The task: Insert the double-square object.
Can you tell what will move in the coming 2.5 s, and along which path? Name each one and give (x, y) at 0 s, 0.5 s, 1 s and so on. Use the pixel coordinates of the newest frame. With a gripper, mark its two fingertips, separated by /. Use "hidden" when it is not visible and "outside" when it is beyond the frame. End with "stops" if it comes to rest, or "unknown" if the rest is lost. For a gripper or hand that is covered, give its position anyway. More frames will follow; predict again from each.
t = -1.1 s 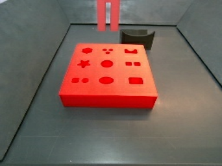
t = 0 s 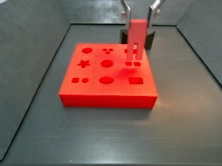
red double-square peg: (137, 40) (135, 44) (136, 47) (139, 48) (138, 50) (136, 61)
robot gripper: (127, 28)/(148, 28) (126, 34)/(147, 35) (128, 37)/(148, 38) (131, 38)/(152, 39) (130, 40)/(150, 41) (129, 54)/(148, 55)

